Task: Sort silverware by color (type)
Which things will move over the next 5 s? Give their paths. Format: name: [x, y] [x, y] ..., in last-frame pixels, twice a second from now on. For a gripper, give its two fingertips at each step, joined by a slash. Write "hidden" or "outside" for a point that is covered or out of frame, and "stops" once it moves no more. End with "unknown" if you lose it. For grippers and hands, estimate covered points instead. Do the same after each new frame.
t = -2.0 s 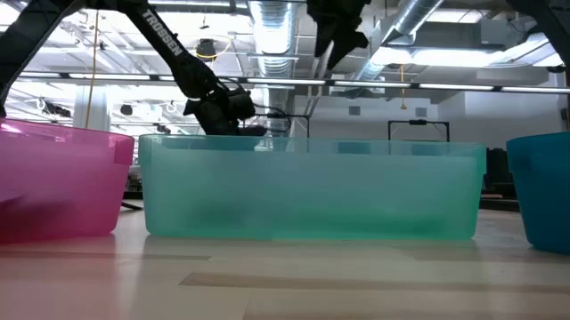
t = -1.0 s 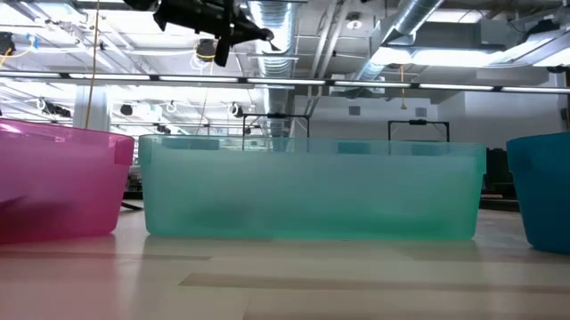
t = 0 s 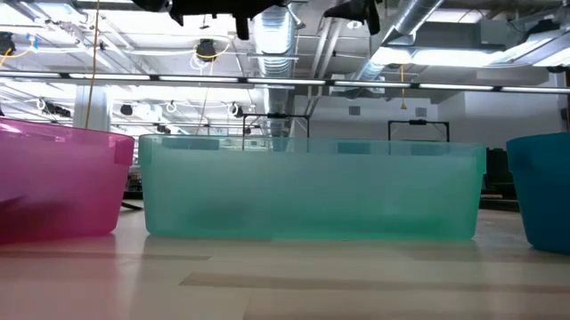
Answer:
metal spoon: [293, 15] [296, 15] [299, 9] [302, 4] hidden hidden hidden hidden [310, 8] [324, 17] [387, 29]
robot's left gripper: outside [282, 2]/[282, 2] [284, 11]/[284, 11] outside outside outside outside outside outside [280, 10]/outside [224, 37]/[229, 23]
robot's right gripper: outside/[323, 14] outside outside outside outside outside/[295, 2] outside/[295, 4] outside/[296, 7] outside [312, 13]/[312, 14] [384, 38]/[384, 39]

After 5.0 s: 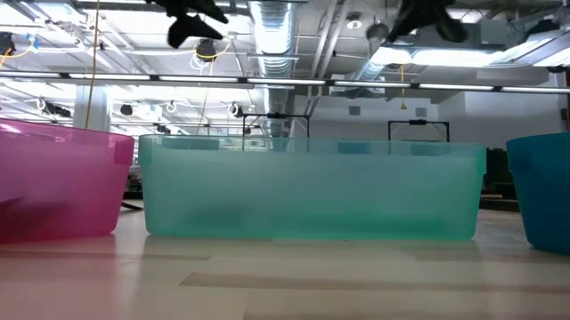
metal spoon: [387, 29] [442, 24] [497, 20] [525, 13] [553, 7] hidden hidden hidden hidden hidden hidden
robot's left gripper: [224, 37]/[229, 23] [208, 25]/[210, 7] [213, 11]/outside [224, 20]/outside outside outside outside outside outside stops
robot's right gripper: [384, 38]/[384, 39] [446, 56]/[447, 57] [531, 17]/[532, 17] outside outside outside outside outside outside outside outside

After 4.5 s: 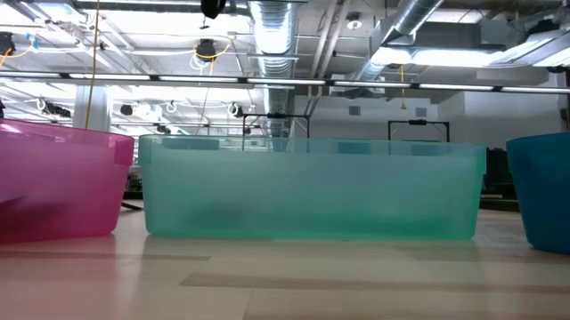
robot's left gripper: outside outside outside outside [254, 24]/[261, 5] [230, 98]/[238, 79] outside [241, 35]/[253, 24] [245, 50]/[251, 25] outside [240, 12]/[253, 4]
robot's right gripper: outside outside outside outside outside outside outside outside outside [342, 22]/[351, 36] [302, 106]/[314, 112]

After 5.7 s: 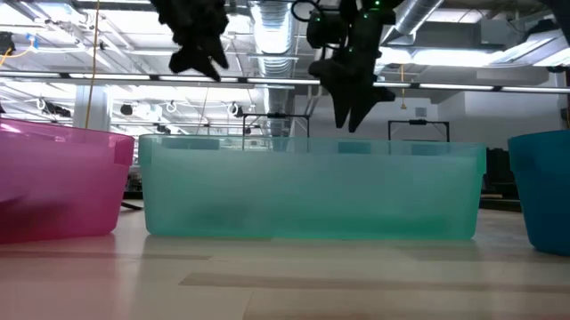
metal spoon: [137, 207] [137, 207] [137, 207] [137, 203] [139, 199] hidden hidden [228, 88] [231, 84] [236, 77] [241, 70]
robot's left gripper: [219, 80]/[227, 69] [177, 152]/[183, 150] [156, 172]/[166, 173] [153, 198]/[162, 199] [167, 199]/[168, 199] [176, 174]/[177, 174] [203, 130]/[203, 130] [208, 89]/[208, 89] [218, 59]/[218, 59] [229, 45]/[229, 45] [233, 46]/[233, 46]
robot's right gripper: [339, 128]/[351, 132] [311, 120]/[322, 125] [317, 122]/[328, 127] [317, 123]/[328, 127] [317, 123]/[328, 127] [312, 120]/[323, 125] [280, 100]/[292, 108] [252, 72]/[267, 90] [227, 50]/[236, 74] [226, 42]/[234, 66] [229, 57]/[230, 59]

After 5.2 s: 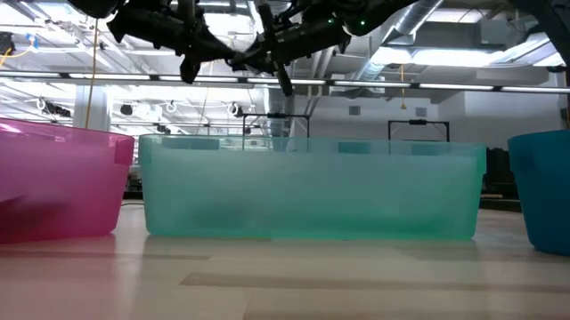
metal spoon: [243, 67] [270, 101] [323, 112] [392, 106] [462, 100] [523, 91] [552, 83] hidden hidden hidden hidden
robot's left gripper: [232, 54]/[232, 54] [216, 88]/[221, 81] [199, 91]/[205, 83] [192, 99]/[199, 92] [194, 98]/[200, 90] [194, 98]/[201, 89] [195, 98]/[201, 88] [192, 100]/[200, 91] [192, 100]/[200, 91] [195, 97]/[202, 89] [197, 95]/[204, 86]
robot's right gripper: [230, 62]/[231, 64] [262, 100]/[262, 101] [312, 113]/[313, 114] [391, 122]/[392, 122] [439, 124]/[440, 124] [502, 106]/[503, 106] outside outside outside outside outside

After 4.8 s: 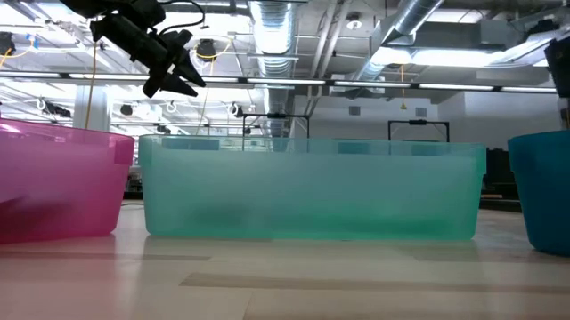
robot's left gripper: [197, 95]/[204, 86] [197, 95]/[204, 86] [197, 94]/[204, 86] [198, 93]/[205, 85] [198, 92]/[205, 84] [198, 92]/[205, 84] [198, 92]/[205, 84] [198, 92]/[205, 84] [192, 99]/[200, 92] [171, 117]/[180, 111] [147, 142]/[155, 136]
robot's right gripper: outside outside outside outside outside outside [470, 136]/[489, 133] [380, 136]/[400, 140] [318, 145]/[335, 152] [267, 137]/[282, 143] [252, 139]/[267, 144]

